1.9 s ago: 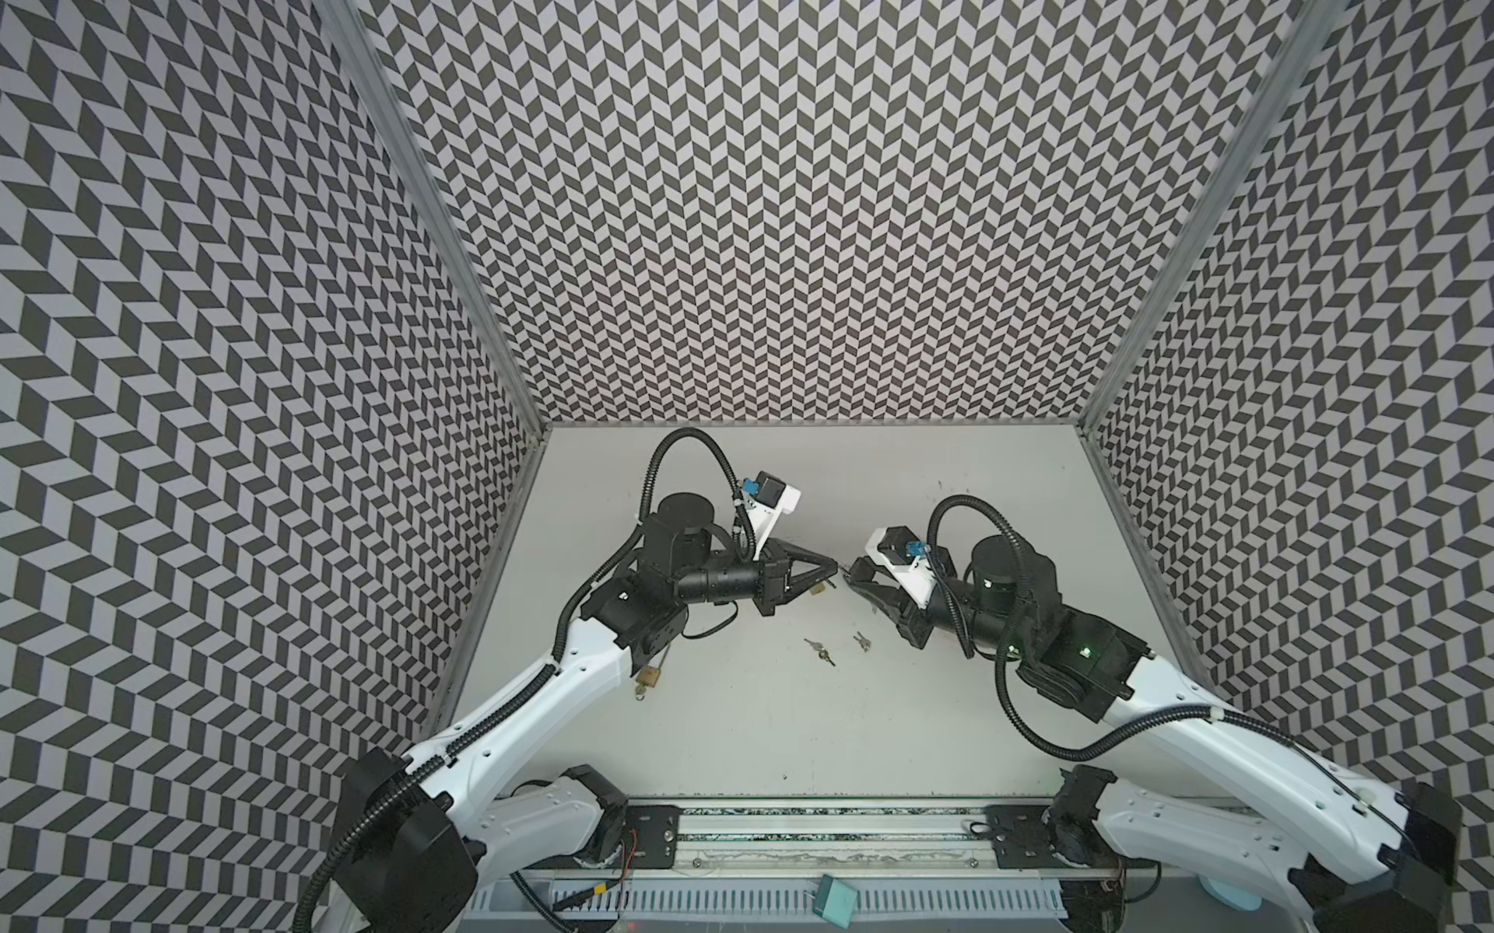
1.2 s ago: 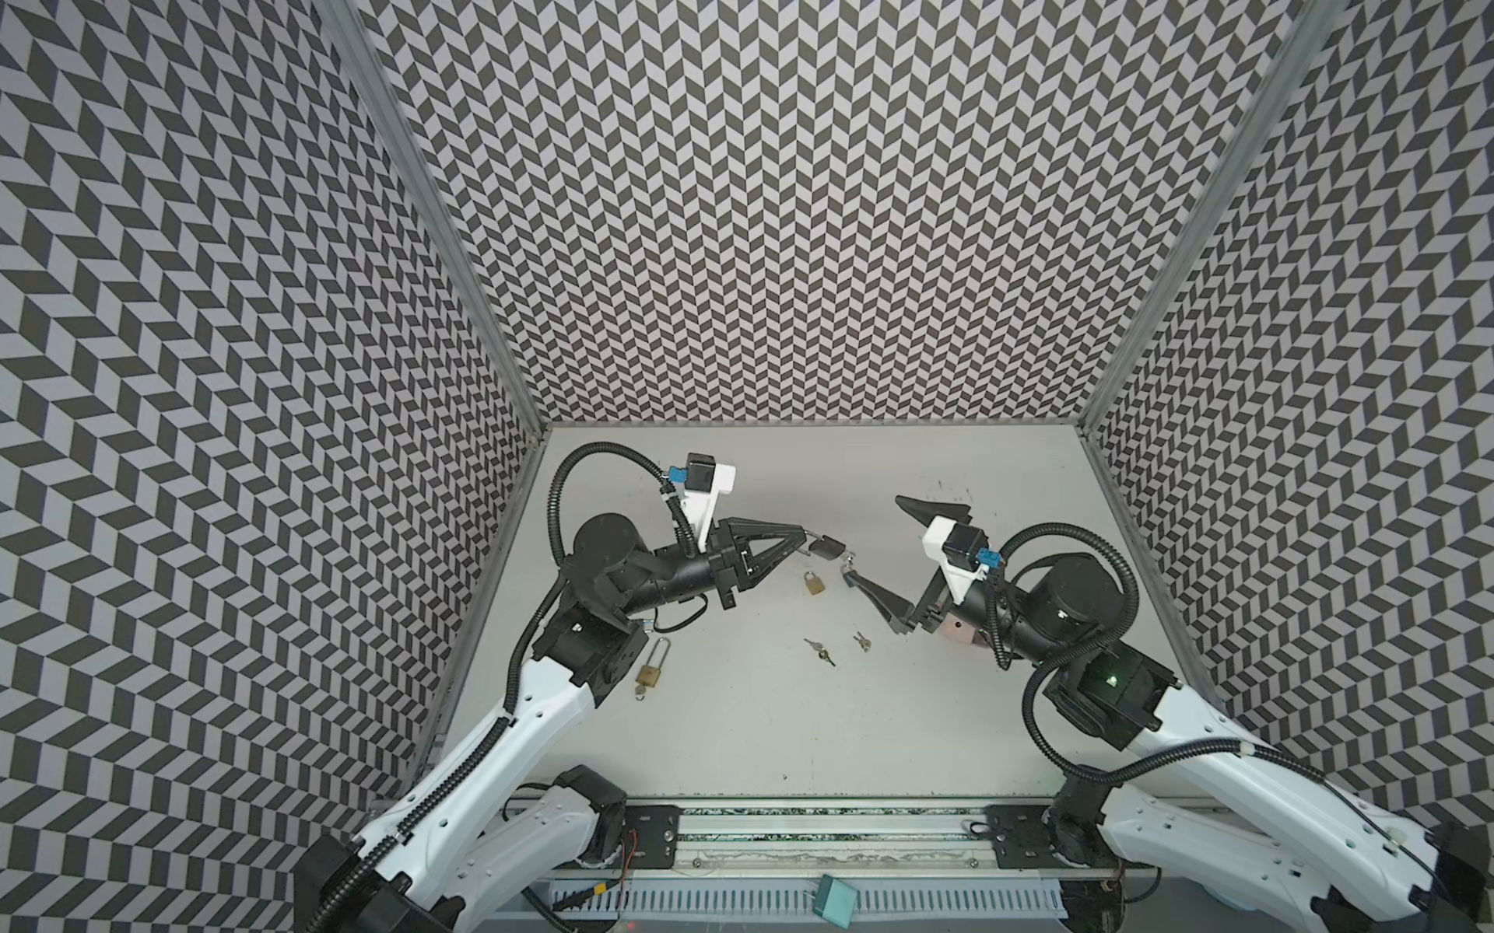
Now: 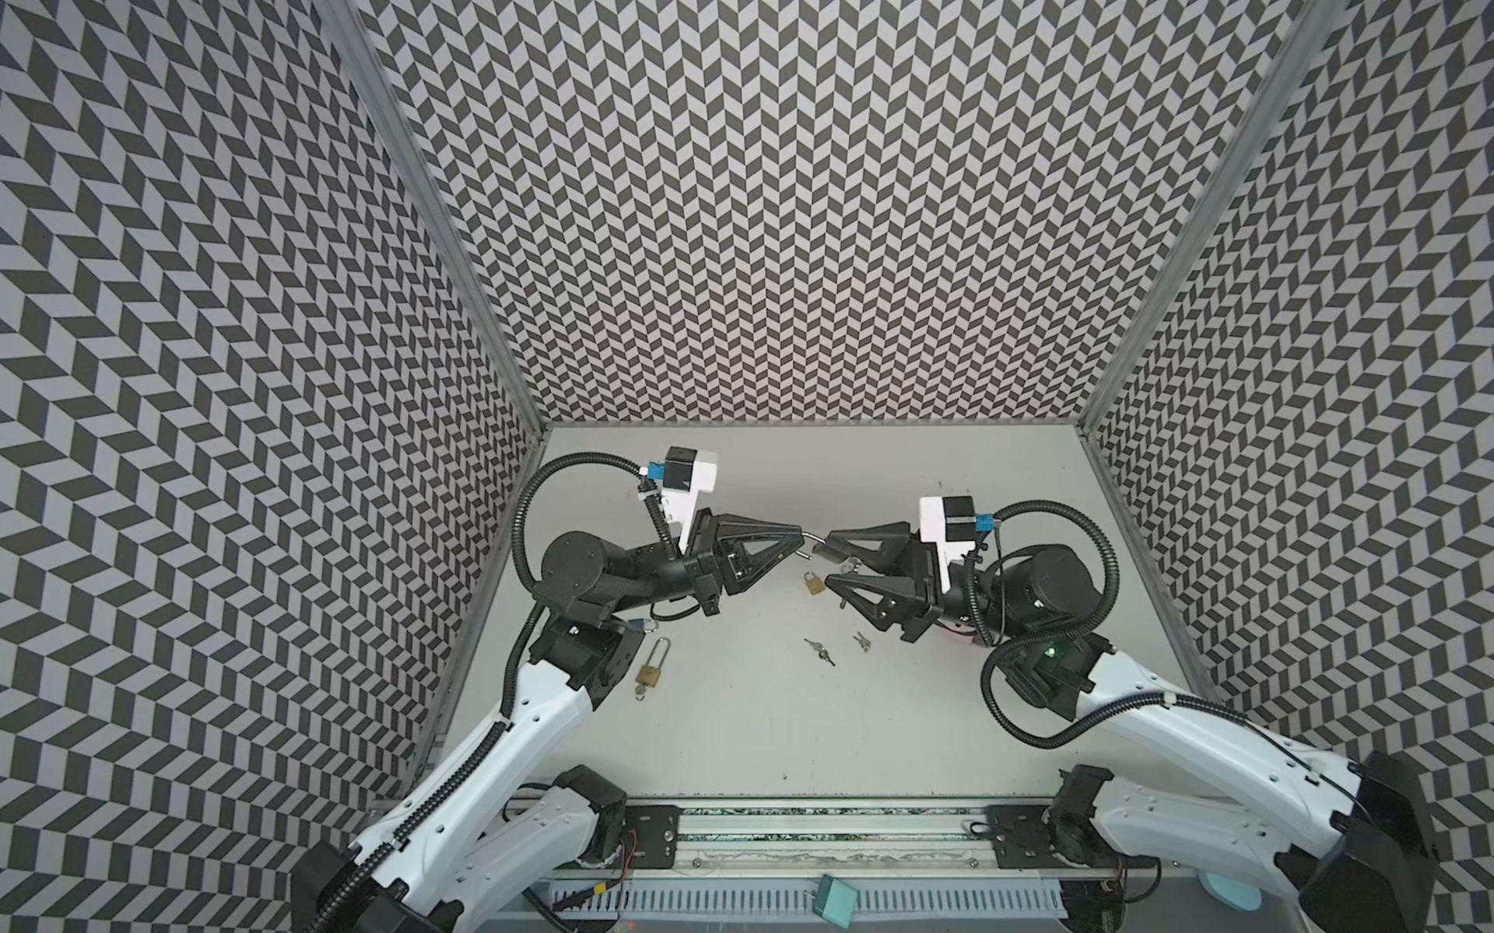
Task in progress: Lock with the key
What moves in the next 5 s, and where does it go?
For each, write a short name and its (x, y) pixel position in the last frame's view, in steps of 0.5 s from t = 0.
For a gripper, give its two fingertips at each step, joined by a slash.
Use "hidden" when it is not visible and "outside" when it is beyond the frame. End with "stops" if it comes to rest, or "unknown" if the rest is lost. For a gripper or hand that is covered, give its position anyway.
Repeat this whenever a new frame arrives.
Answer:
right gripper: (826, 534)/(826, 581) (822, 543)/(817, 560) (821, 548)/(814, 562) (818, 547)/(812, 563) (821, 537)/(825, 581) (820, 542)/(816, 568) stops

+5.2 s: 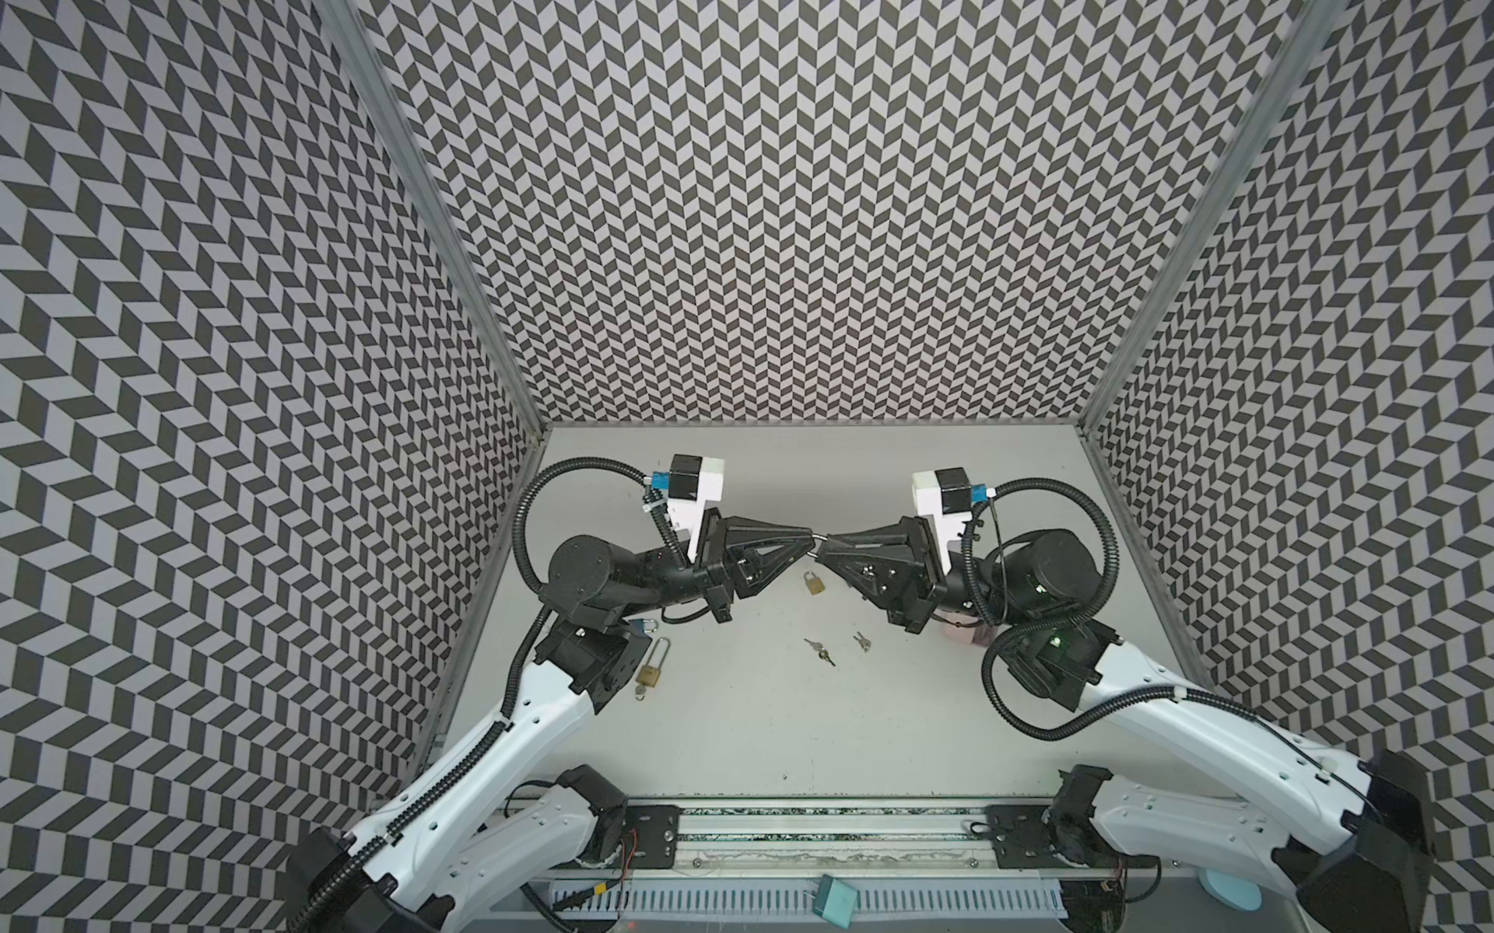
black padlock: (831, 546) (829, 543) (824, 562) (819, 555) (817, 560) (818, 562) (819, 563) (816, 561) (798, 543) (773, 511) (709, 539)
bunch of silver keys: hidden hidden (852, 581) (847, 574) (847, 581) (847, 585) (848, 582) (851, 585) (859, 585) (875, 564) (811, 611)
left gripper: (812, 534)/(815, 541) (808, 529)/(810, 539) (805, 548)/(805, 555) (801, 541)/(801, 548) (798, 546)/(798, 553) (799, 546)/(799, 553) (801, 546)/(801, 553) (797, 545)/(797, 552) (780, 532)/(780, 539) (763, 501)/(763, 508) (700, 531)/(700, 538)
right gripper: (824, 539)/(817, 555) (819, 532)/(815, 550) (819, 546)/(819, 581) (857, 532)/(847, 574) (854, 543)/(854, 581) (844, 555)/(848, 579) (840, 562)/(840, 571) (843, 563)/(843, 572) (859, 567)/(859, 574) (875, 548)/(875, 555) (812, 604)/(812, 611)

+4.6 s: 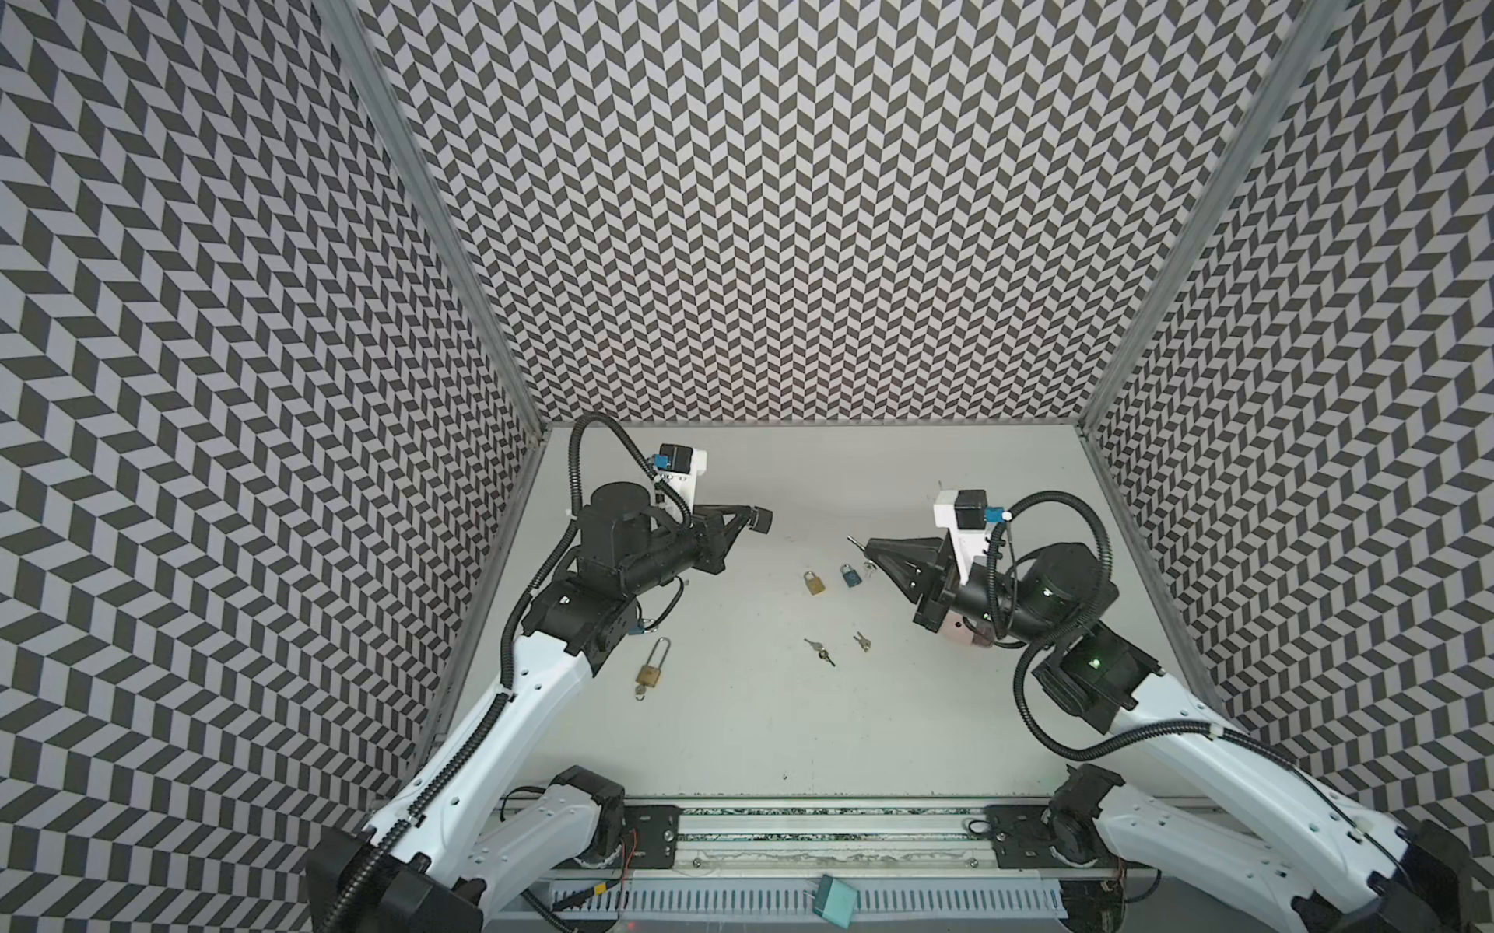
black padlock: (759, 518) (691, 547) (683, 550) (690, 552) (727, 557) (778, 562) (806, 566) (817, 569) (819, 571) (785, 590) (772, 589)
bunch of silver keys: (864, 555) (792, 631) (772, 649) hidden hidden (777, 658) stops
left gripper: (752, 508)/(752, 515) (682, 539)/(682, 546) (674, 543)/(674, 550) (681, 545)/(681, 552) (719, 548)/(719, 554) (771, 551)/(771, 557) (798, 555)/(798, 560) (808, 558)/(808, 564) (812, 560)/(812, 564) (738, 525)/(733, 555) (690, 526)/(691, 564)
right gripper: (866, 543)/(866, 550) (792, 626)/(792, 633) (772, 643)/(774, 650) (767, 649)/(770, 658) (787, 619)/(779, 647) (818, 572)/(791, 628) (827, 556)/(801, 609) (822, 560)/(808, 590) (822, 562)/(810, 581) (787, 585)/(779, 601) (773, 585)/(764, 598)

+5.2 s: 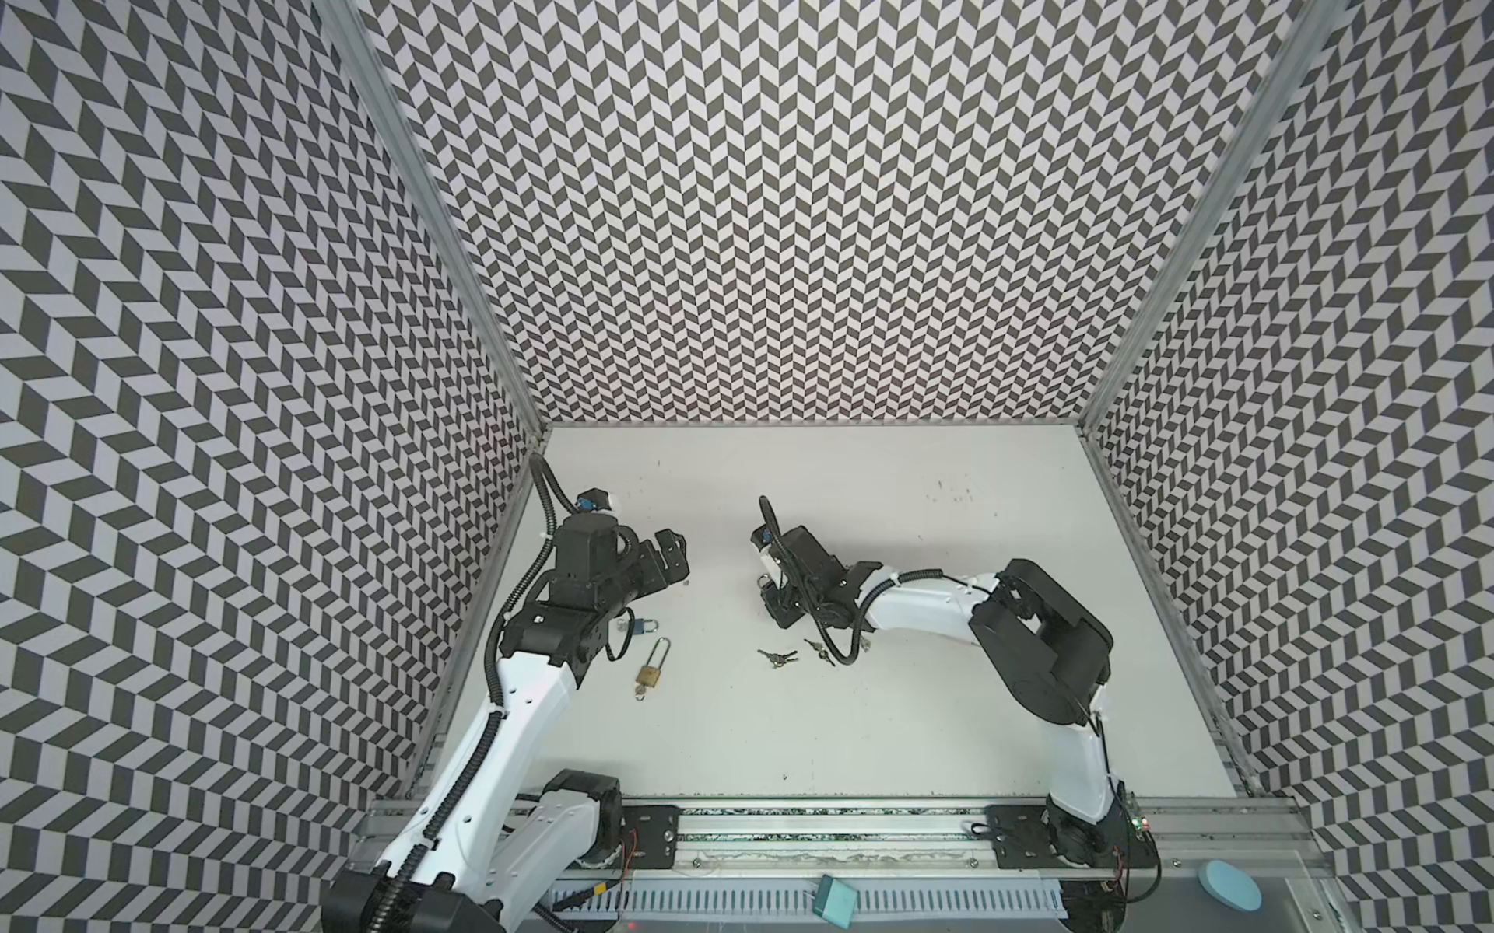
long-shackle brass padlock: (651, 667) (651, 667) (651, 667) (651, 667) hidden hidden (689, 660) hidden hidden hidden (747, 611)
single small key: (640, 693) (640, 693) (640, 693) (640, 693) (667, 688) (689, 683) (689, 683) hidden hidden hidden hidden
left gripper: (682, 534)/(686, 571) (682, 536)/(689, 574) (682, 573)/(693, 608) (682, 609)/(698, 641) (698, 617)/(714, 649) (698, 610)/(711, 641) (628, 549)/(639, 572) (608, 537)/(617, 560) (611, 539)/(618, 562) (614, 539)/(621, 564) (654, 532)/(658, 548)
right gripper: (773, 581)/(763, 592) (777, 576)/(763, 590) (798, 577)/(785, 589) (819, 578)/(808, 588) (822, 586)/(814, 596) (808, 608)/(800, 617) (727, 678)/(708, 690) (690, 670)/(672, 686) (695, 666)/(678, 674) (696, 665)/(682, 674) (744, 623)/(733, 639)

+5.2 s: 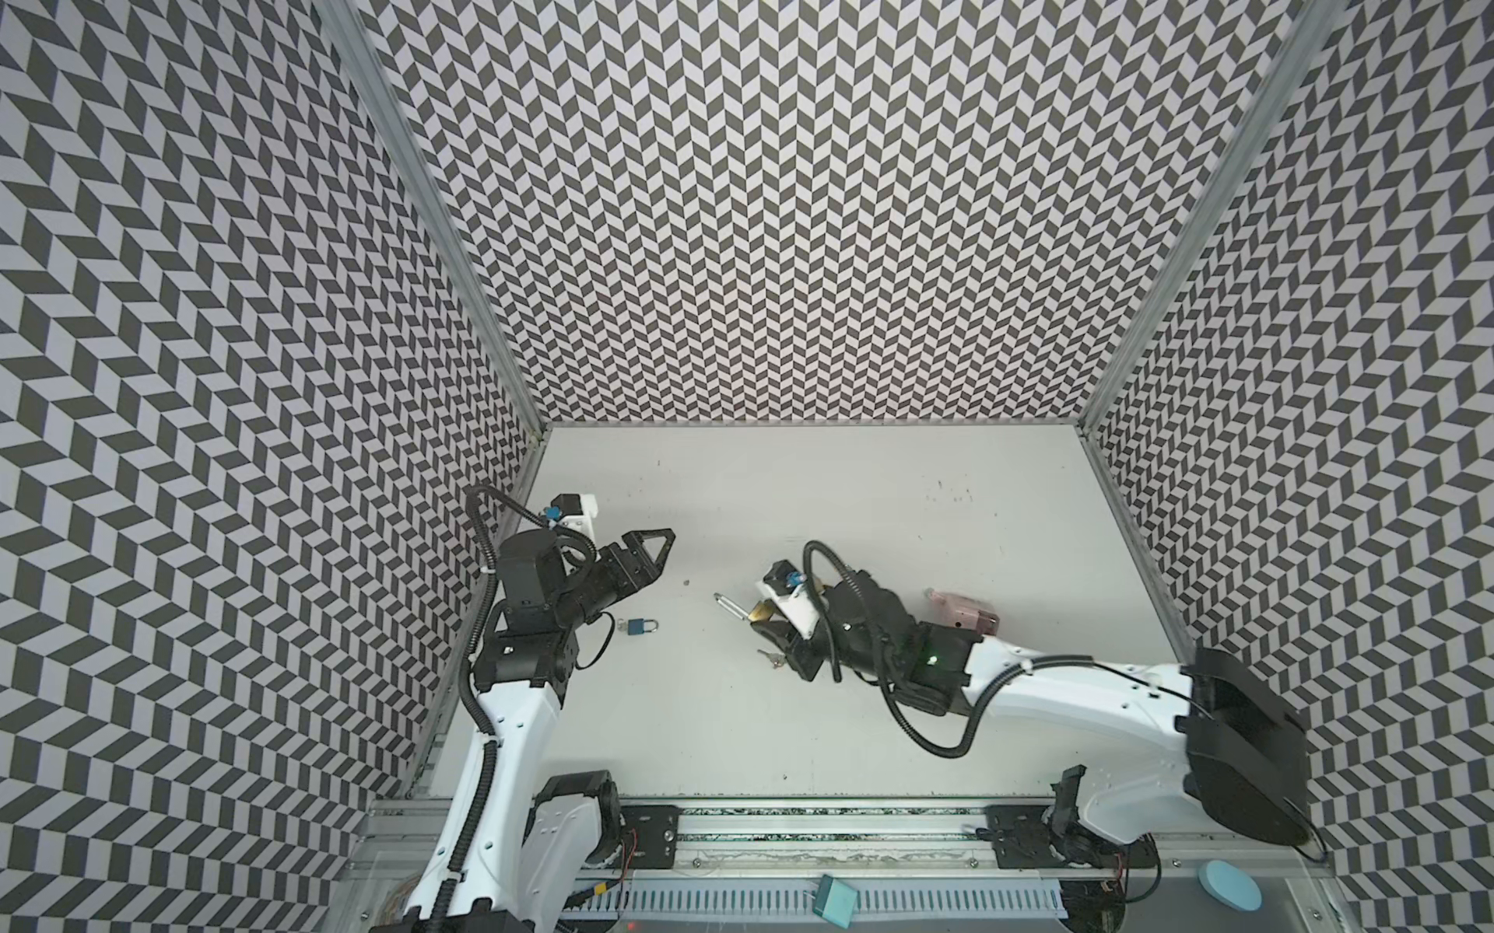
long-shackle brass padlock: (747, 611) (819, 548) (822, 576) (821, 564) (820, 551) (819, 539) stops
left gripper: (670, 529)/(672, 541) (747, 527)/(773, 550) (782, 520)/(798, 562) (784, 519)/(795, 549) (787, 517)/(792, 536) (789, 515)/(789, 522) (787, 515)/(787, 525) (787, 518)/(787, 525) (784, 518)/(787, 527) (789, 515)/(789, 525) (797, 506)/(799, 515)
right gripper: (763, 606)/(754, 625) (833, 546)/(826, 567) (831, 564)/(829, 590) (836, 546)/(830, 592) (840, 527)/(830, 595) (845, 508)/(831, 597) (829, 518)/(822, 557) (824, 529)/(819, 550) stops

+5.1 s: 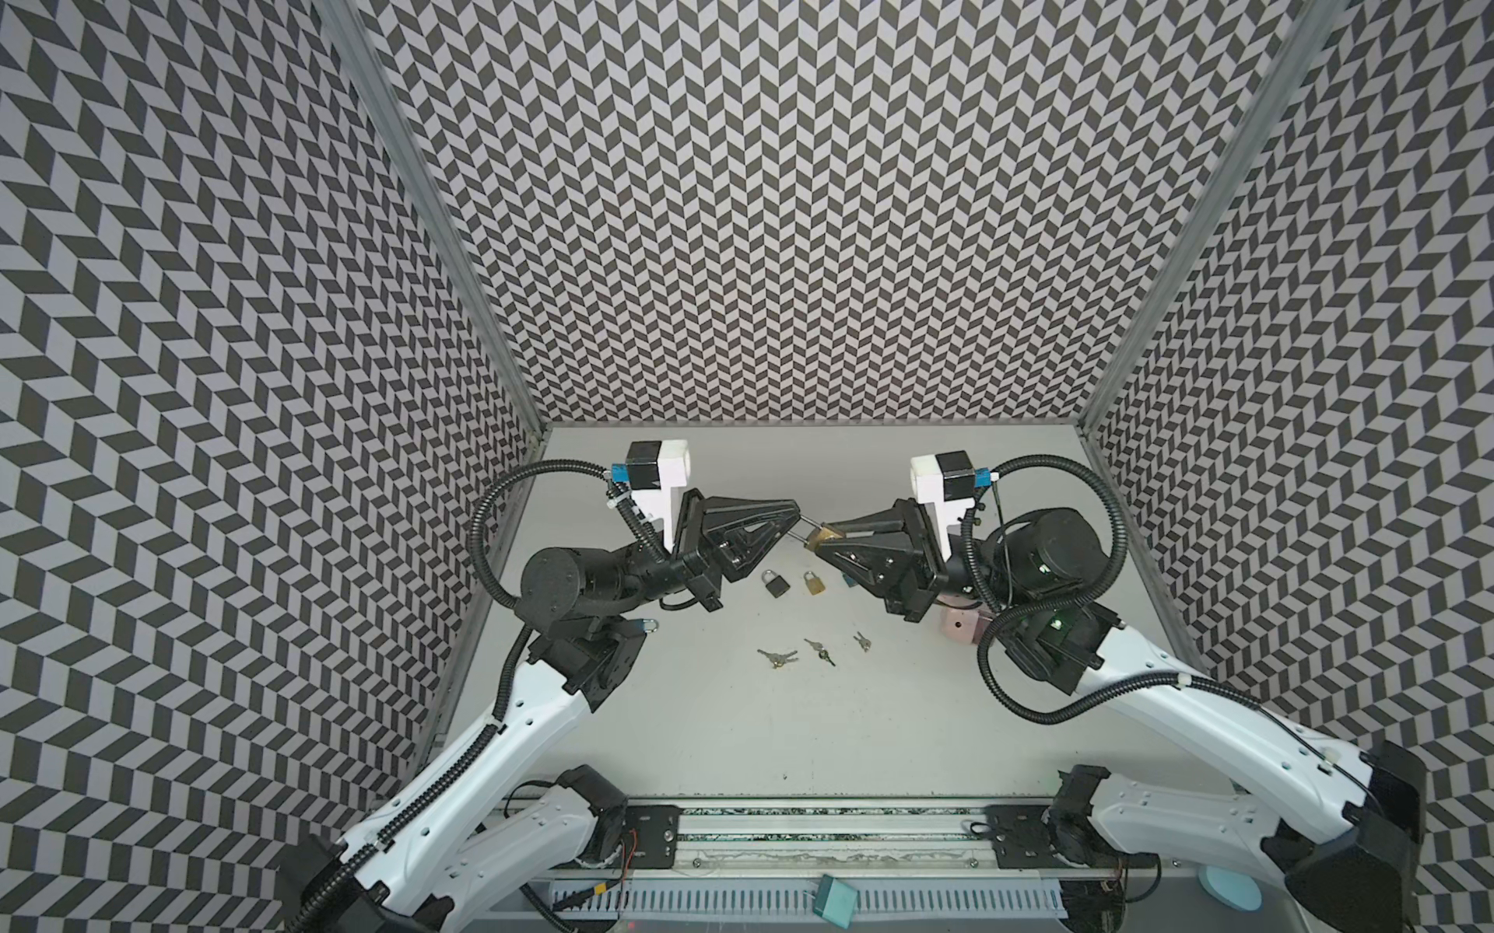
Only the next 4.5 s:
long-shackle brass padlock: (817, 532) (821, 541) (817, 547) (804, 539) (803, 542) (803, 545) (804, 547) (805, 548) (799, 529) (789, 497)
left gripper: (798, 504)/(801, 513) (803, 512)/(805, 522) (796, 519)/(798, 529) (779, 510)/(780, 519) (777, 512)/(779, 521) (777, 515)/(780, 524) (780, 517)/(781, 526) (782, 518)/(783, 527) (775, 500)/(777, 510) (763, 471)/(766, 480)
right gripper: (819, 527)/(815, 548) (824, 534)/(817, 555) (833, 536)/(828, 581) (859, 534)/(847, 579) (847, 529)/(843, 564) (836, 536)/(836, 562) (833, 547)/(832, 561) (833, 550)/(832, 560) stops

